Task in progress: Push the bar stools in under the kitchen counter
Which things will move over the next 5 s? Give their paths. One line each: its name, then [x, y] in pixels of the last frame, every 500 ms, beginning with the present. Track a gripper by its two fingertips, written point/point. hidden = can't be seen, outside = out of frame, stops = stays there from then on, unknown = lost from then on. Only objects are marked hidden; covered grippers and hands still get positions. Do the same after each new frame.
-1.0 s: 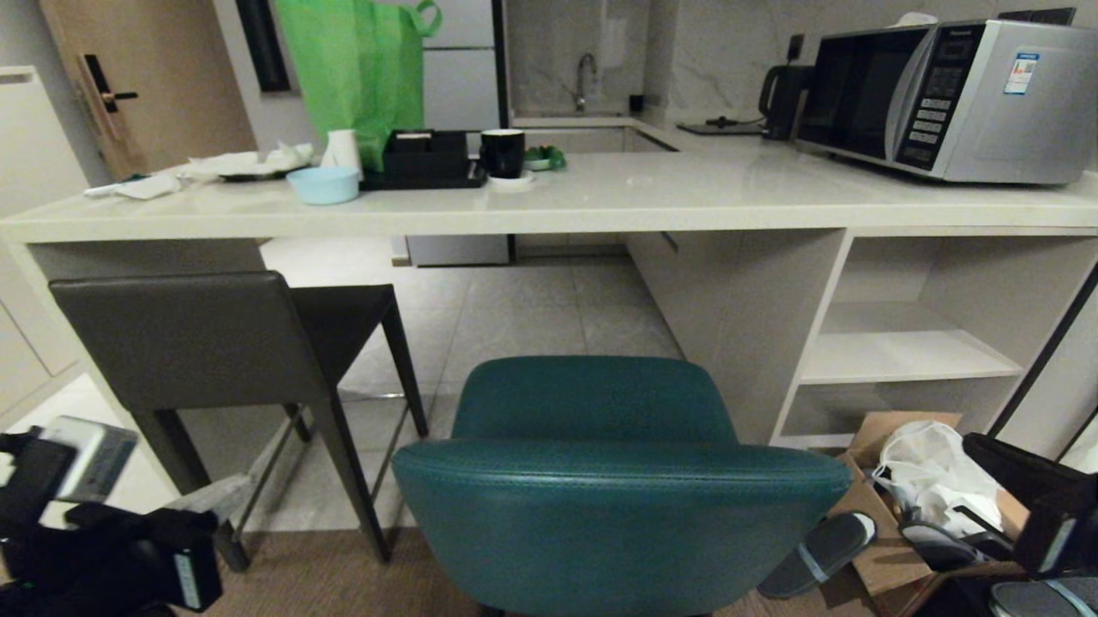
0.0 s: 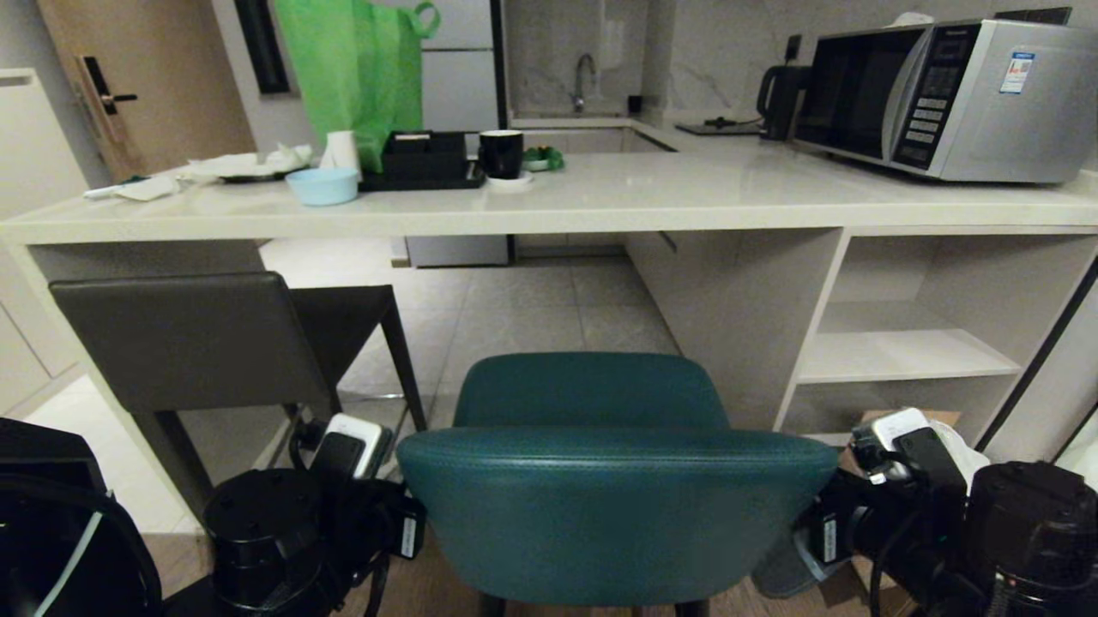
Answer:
teal bar stool: [607, 492] [585, 478] [570, 466] [566, 456] [567, 448] [565, 441] [562, 434] stops
robot's left gripper: [431, 459]/[434, 460] [432, 448]/[435, 449] [434, 444]/[437, 445] [440, 405]/[442, 406] [427, 388]/[430, 389] [429, 377]/[431, 377] [429, 364]/[431, 365] [427, 366]/[430, 367] [431, 365]/[433, 365] [426, 363]/[428, 364] [345, 365]/[348, 366]
robot's right gripper: [773, 455]/[774, 454] [736, 431]/[738, 430] [700, 394]/[702, 394] [703, 387]/[705, 387] [694, 379]/[695, 378] [688, 353]/[689, 353] [689, 351]/[690, 351] [688, 351]/[690, 350] [689, 349]/[691, 349] [695, 345]/[696, 344] [798, 329]/[799, 329]

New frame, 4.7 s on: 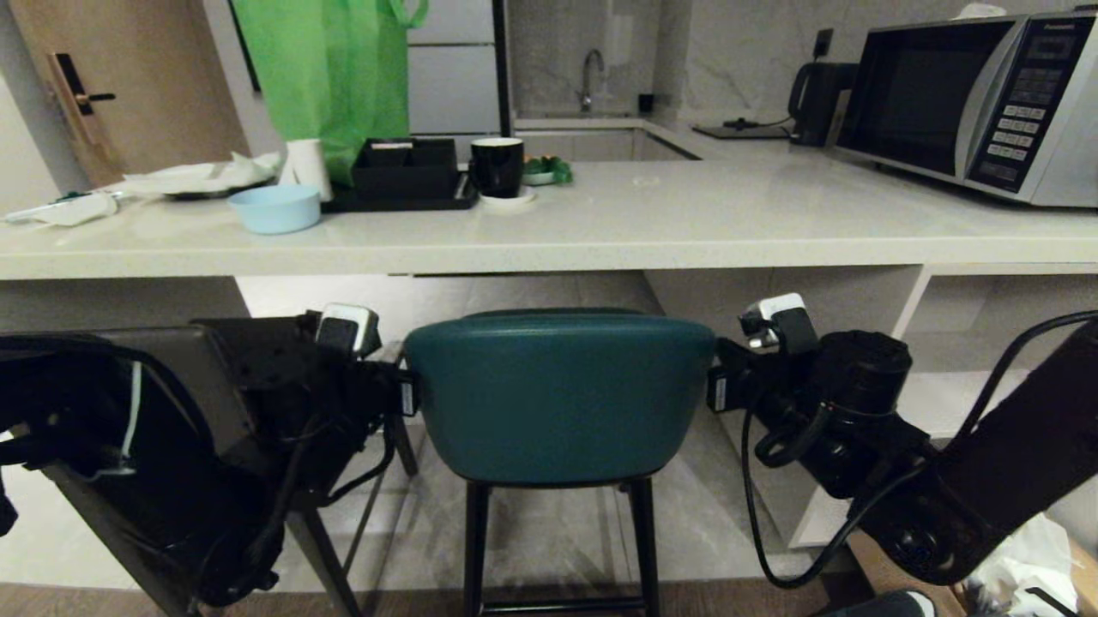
teal bar stool: [559, 430] [559, 430] [559, 430] [559, 430] [559, 430] [559, 426] [557, 412] [560, 401] [582, 398] [624, 397] [666, 404]
robot's left gripper: [403, 340]/[405, 340] [326, 370]/[329, 370] [209, 345]/[213, 345] outside outside outside outside stops
robot's right gripper: [717, 333]/[719, 333] [818, 332]/[820, 332] [943, 285]/[946, 284] outside outside outside outside stops

